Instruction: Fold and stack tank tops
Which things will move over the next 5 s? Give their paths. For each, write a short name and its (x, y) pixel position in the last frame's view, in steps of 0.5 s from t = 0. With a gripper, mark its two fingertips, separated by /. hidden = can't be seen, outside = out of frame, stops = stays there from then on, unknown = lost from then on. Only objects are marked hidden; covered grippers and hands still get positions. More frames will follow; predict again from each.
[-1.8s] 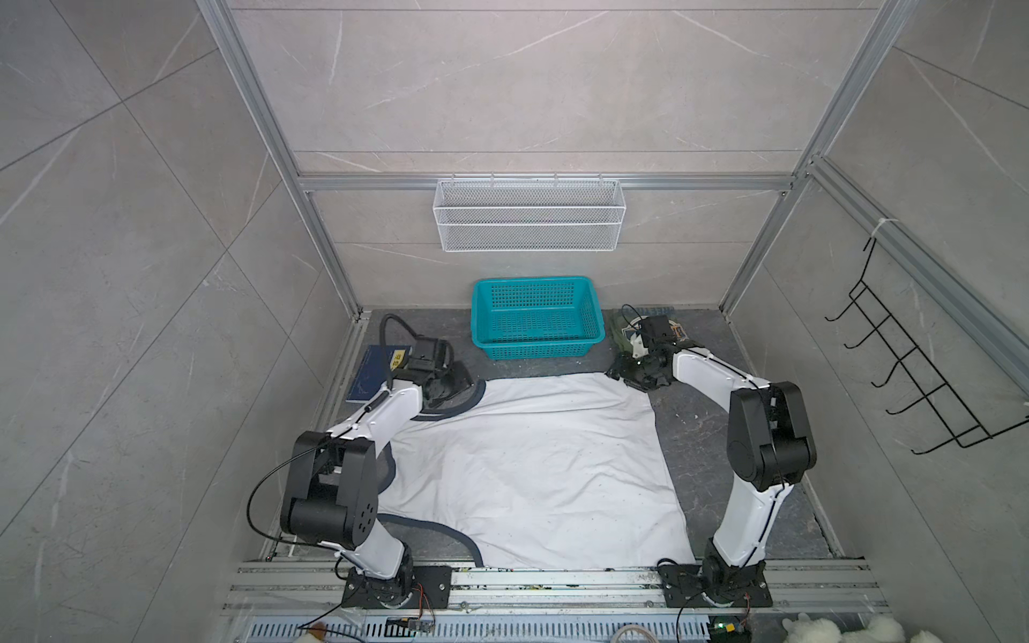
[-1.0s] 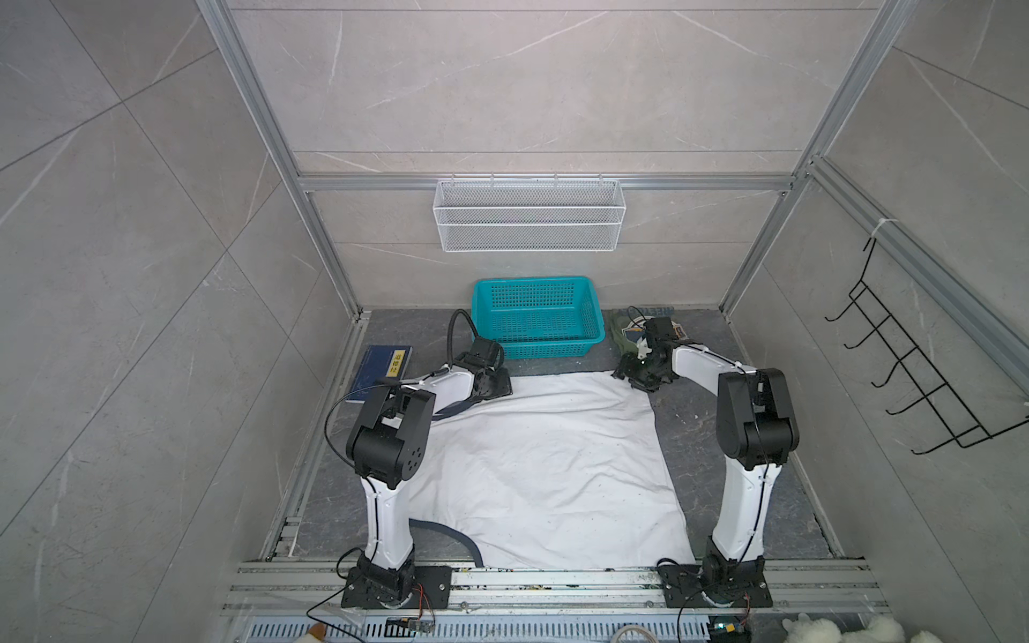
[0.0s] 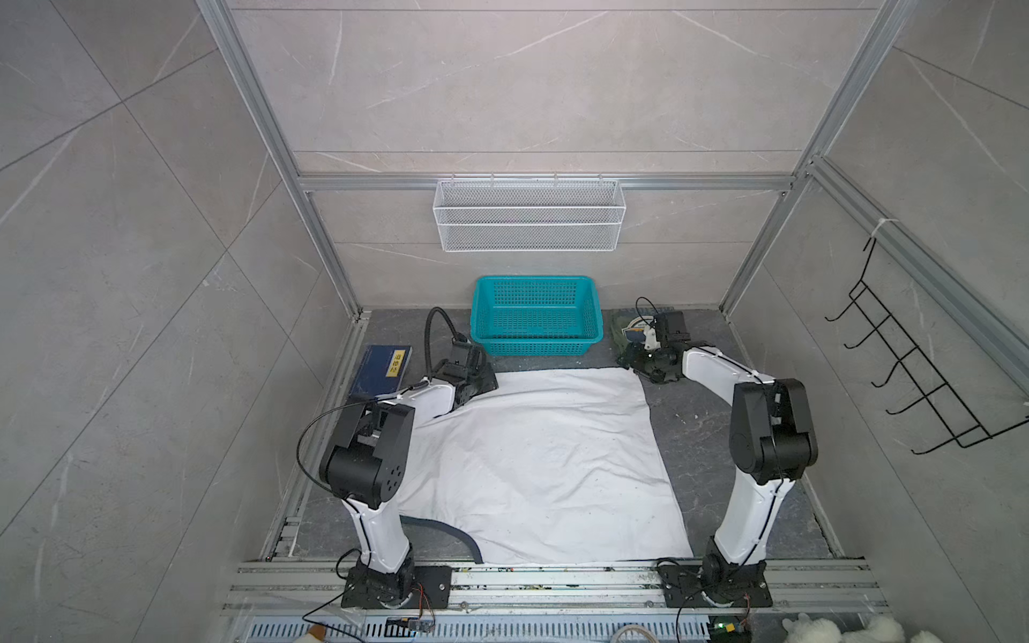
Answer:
robot's left gripper: (473, 382)/(493, 375) (468, 382)/(484, 374) (479, 378)/(485, 375) (485, 377)/(486, 377) (484, 374)/(484, 373) (483, 373)/(484, 373) (481, 390)/(482, 390) (471, 442)/(471, 442) (469, 458)/(474, 456) (426, 434)/(456, 421) (395, 426)/(415, 407)
robot's right gripper: (618, 361)/(635, 370) (622, 362)/(638, 371) (622, 367)/(638, 377) (624, 369)/(631, 374) (628, 367)/(632, 369) (631, 372)/(631, 372) (650, 394)/(650, 394) (660, 439)/(660, 439) (661, 450)/(662, 450) (664, 431)/(680, 442) (653, 429)/(669, 439)

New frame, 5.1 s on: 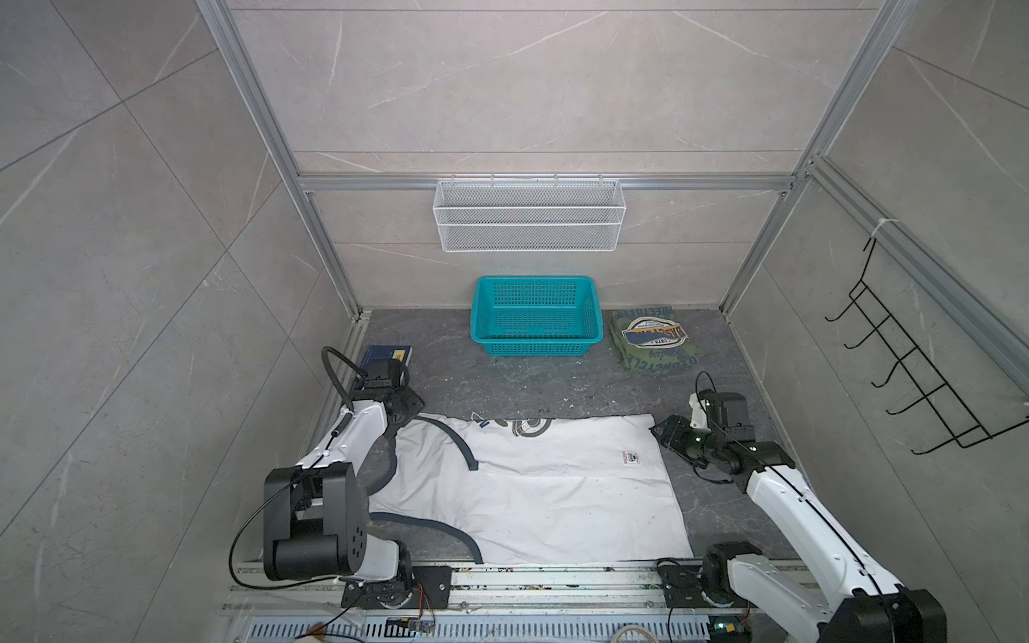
white tank top with navy trim: (534, 489) (534, 489) (534, 489) (534, 489) (534, 489) (534, 489) (535, 486) (538, 477) (543, 448) stops
robot's left gripper: (396, 424)/(415, 405) (401, 419)/(410, 411) (397, 423)/(398, 423) (393, 439)/(394, 439) (389, 439)/(390, 438) (381, 451)/(394, 434) (453, 430)/(469, 421) (461, 430)/(476, 422) (473, 400)/(489, 391) (470, 421)/(495, 413) (479, 506)/(504, 503)
robot's right gripper: (652, 430)/(667, 441) (641, 429)/(656, 439) (639, 431)/(654, 441) (612, 414)/(627, 422) (621, 412)/(635, 422) (627, 410)/(640, 421) (606, 414)/(624, 422) (609, 409)/(626, 417) (615, 384)/(631, 393) (641, 403)/(661, 412) (659, 471)/(683, 483)

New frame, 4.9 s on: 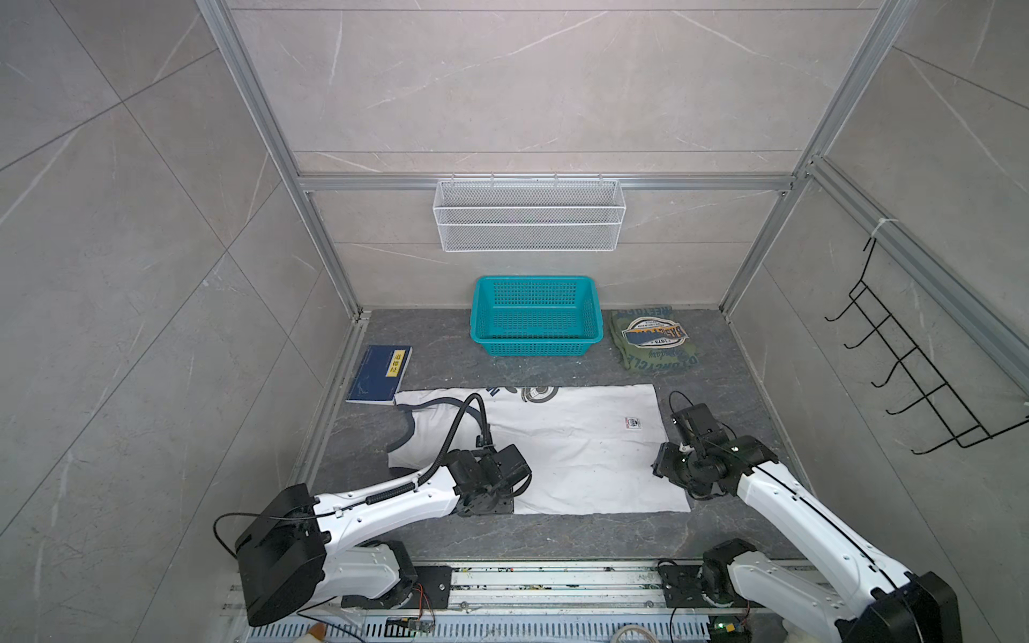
white tank top with navy trim: (543, 448) (543, 448) (543, 448) (543, 448) (543, 448) (538, 443) (536, 427) (533, 421) stops
robot's left gripper: (478, 501)/(504, 499) (480, 513)/(498, 509) (486, 505)/(498, 502) (490, 502)/(496, 501) (491, 501)/(494, 500) (495, 498)/(496, 497) (496, 430)/(497, 430) (494, 413)/(495, 413) (481, 407)/(500, 402) (395, 453)/(419, 435) (404, 475)/(415, 460)
robot's right gripper: (655, 466)/(679, 477) (673, 492)/(698, 506) (670, 497)/(690, 508) (662, 499)/(679, 511) (660, 508)/(670, 516) (664, 492)/(664, 492) (652, 429)/(652, 429) (638, 397)/(638, 397) (628, 392)/(647, 400) (627, 405)/(650, 414) (621, 414)/(645, 422)

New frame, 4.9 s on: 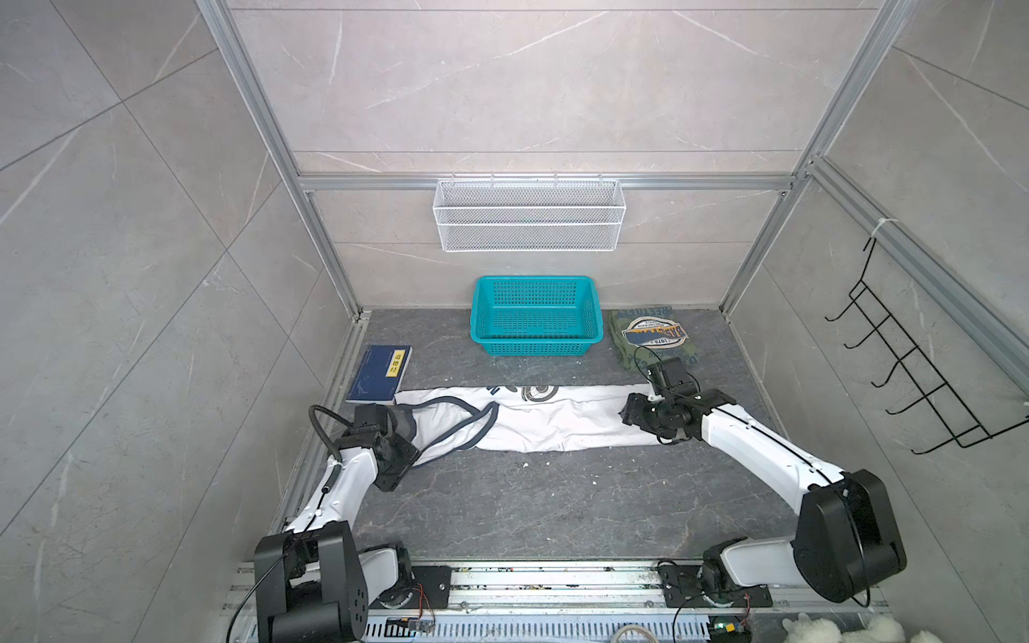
robot's left gripper: (402, 475)/(416, 457) (402, 466)/(408, 458) (396, 430)/(396, 429) (387, 438)/(387, 437) (373, 429)/(387, 409) (494, 429)/(514, 422) (487, 421)/(504, 412) (484, 420)/(501, 410) (495, 414)/(513, 407) stops
robot's right gripper: (622, 414)/(645, 422) (620, 415)/(643, 424) (620, 418)/(644, 427) (625, 413)/(647, 423) (634, 401)/(659, 412) (618, 402)/(642, 412) (620, 407)/(643, 418) (637, 403)/(662, 416) (644, 404)/(667, 417) (640, 409)/(652, 416) (649, 415)/(650, 415)

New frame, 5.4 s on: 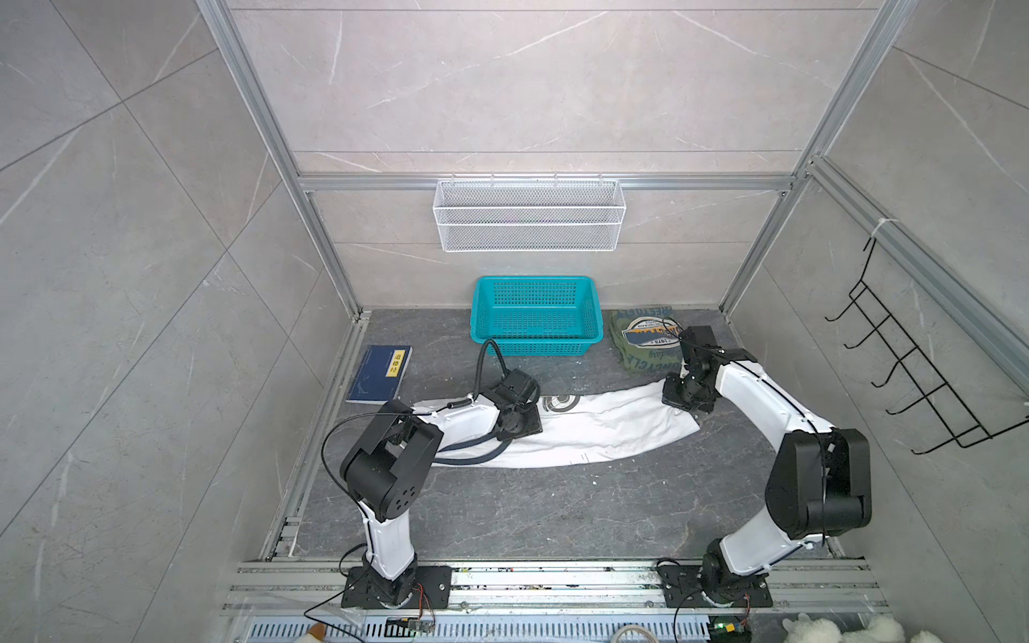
white tank top with navy trim: (556, 429) (542, 434) (519, 439) (513, 439) stops
robot's left gripper: (521, 432)/(540, 427) (522, 434)/(541, 428) (496, 446)/(515, 438) (489, 452)/(508, 443) (484, 451)/(502, 442) (478, 440)/(498, 431) (484, 447)/(506, 439) (501, 449)/(502, 449) (488, 463)/(505, 457) (481, 434)/(501, 425) (492, 440)/(504, 435)
robot's right gripper: (674, 404)/(675, 404) (636, 384)/(637, 384) (560, 400)/(561, 400) (523, 412)/(524, 412) (507, 418)/(520, 418) (546, 396)/(570, 397) (565, 418)/(589, 421) (570, 426)/(594, 429) (572, 426)/(596, 429) (573, 428)/(596, 431) (577, 436)/(595, 439)

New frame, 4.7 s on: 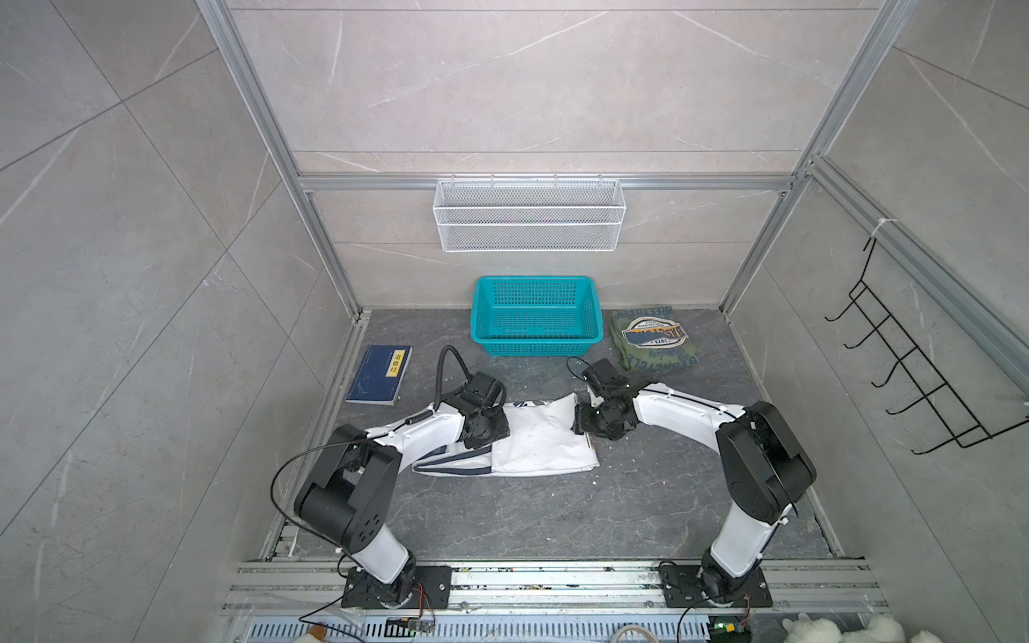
white tank top with navy trim: (510, 439) (512, 442) (517, 442) (558, 442) (584, 438) (575, 442) (566, 445) (563, 444) (564, 444) (560, 452) (557, 455)
robot's left gripper: (489, 436)/(505, 430) (495, 442)/(510, 438) (510, 446)/(523, 443) (559, 450)/(573, 448) (540, 436)/(555, 433) (504, 455)/(519, 450) (486, 463)/(502, 456) (479, 458)/(498, 448) (515, 455)/(528, 451) (521, 493)/(538, 489) (497, 416)/(524, 409)
robot's right gripper: (574, 429)/(596, 432) (579, 437)/(595, 440) (584, 441)/(587, 442) (623, 420)/(624, 420) (623, 401)/(624, 400) (571, 417)/(572, 417) (534, 433)/(535, 432) (529, 432)/(550, 430) (573, 453)/(595, 451) (590, 460)/(610, 459) (591, 455)/(618, 462)

